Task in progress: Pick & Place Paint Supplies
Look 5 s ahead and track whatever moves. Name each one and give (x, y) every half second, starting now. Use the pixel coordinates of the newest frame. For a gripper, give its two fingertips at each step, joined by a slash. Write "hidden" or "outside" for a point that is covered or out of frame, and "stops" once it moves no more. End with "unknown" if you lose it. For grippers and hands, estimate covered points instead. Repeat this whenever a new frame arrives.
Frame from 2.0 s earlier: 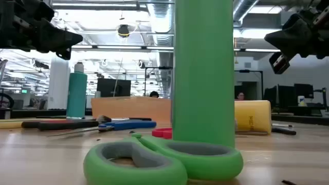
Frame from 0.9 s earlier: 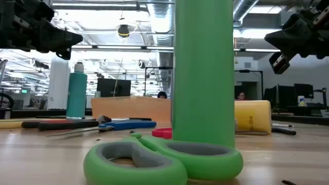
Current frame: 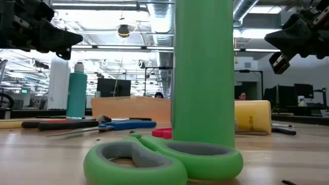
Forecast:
robot's left gripper: (81, 39)/(81, 39) (81, 32)/(81, 32) (79, 7)/(79, 7) outside (104, 14)/(104, 14) (91, 32)/(93, 31) (80, 47)/(80, 47) (84, 48)/(84, 48) (86, 63)/(86, 63) (89, 45)/(90, 45) (79, 51)/(88, 50)
robot's right gripper: (265, 39)/(265, 40) (264, 40)/(263, 40) (263, 40)/(263, 41) (261, 41)/(261, 42) (253, 49)/(253, 50) stops

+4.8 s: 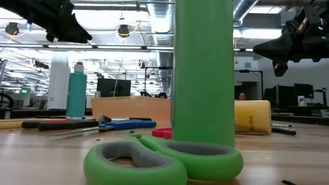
teal paint bottle: (77, 92) (77, 92) (78, 92) (78, 92) (78, 92) (81, 88) (100, 69) (119, 72) (112, 89) (110, 92) (108, 95)
robot's left gripper: (88, 42)/(92, 39) (75, 57)/(87, 55) (74, 69)/(87, 67) (75, 71)/(87, 70) (78, 71)/(83, 71) (83, 65)/(87, 64) (97, 29)/(101, 27) (120, 55)/(124, 54) (114, 69)/(118, 69) (111, 76)/(115, 75) (110, 75)/(115, 75)

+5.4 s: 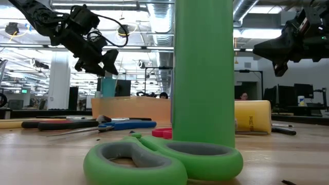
robot's left gripper: (109, 74)/(118, 72) (124, 32)/(130, 25) (157, 32)/(159, 23) (171, 48)/(172, 40) (178, 56)/(179, 48) (182, 63)/(183, 56) (181, 65)/(183, 58) (182, 67)/(183, 60) stops

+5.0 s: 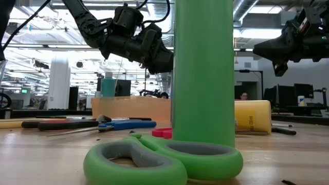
purple paint bottle: (180, 95) (180, 95) (180, 95) (179, 85) (174, 65) (157, 51) (136, 65) (126, 81) (122, 88) (123, 84) (127, 76)
robot's left gripper: (181, 68)/(183, 61) (181, 67)/(183, 62) (181, 69)/(182, 67) (181, 68)/(182, 66) (176, 38)/(177, 34) (151, 25)/(153, 23) (129, 55)/(132, 54) (122, 66)/(125, 65) (121, 70)/(124, 69) (123, 64)/(126, 63) (126, 52)/(130, 51)

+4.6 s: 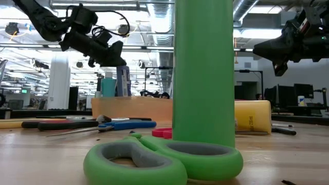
purple paint bottle: (124, 83) (128, 74) (132, 82) (132, 87) (131, 89) (131, 92) (130, 94) (130, 95) (130, 96) stops
robot's left gripper: (123, 64)/(126, 63) (126, 53)/(130, 53) (134, 63)/(139, 63) (131, 68)/(136, 68) (129, 69)/(134, 68) (130, 73)/(135, 73) (131, 74)/(135, 74) (129, 77)/(133, 77) (129, 77)/(134, 76) (129, 77)/(135, 76) (129, 72)/(138, 71)

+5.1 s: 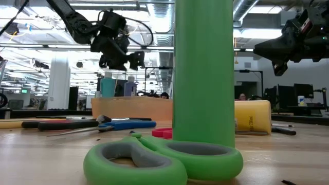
yellow paint bottle: (229, 117) (229, 117) (229, 117) (229, 117) (229, 117) (229, 117) (229, 117) (229, 117) (229, 116) (229, 116) (218, 109)
black marker: (277, 130) (277, 130) (277, 130) (277, 130) (277, 130) (277, 130) (277, 130) (277, 130) (277, 130) (286, 130) (299, 131)
robot's left gripper: (128, 68)/(138, 67) (125, 6)/outside outside (95, 9)/(97, 2) (97, 21)/(99, 15) (97, 23)/(99, 17) (97, 24)/(99, 17) (97, 24)/(99, 17) (97, 28)/(99, 21) stops
robot's right gripper: (254, 49)/(253, 52) (256, 14)/(255, 17) (232, 16)/(231, 18) (203, 53)/(205, 59) (178, 97)/(183, 100) (179, 103)/(184, 107) (173, 102)/(178, 109) (173, 112)/(178, 117) (174, 118)/(179, 122) (176, 119)/(178, 121) (167, 110)/(169, 112)

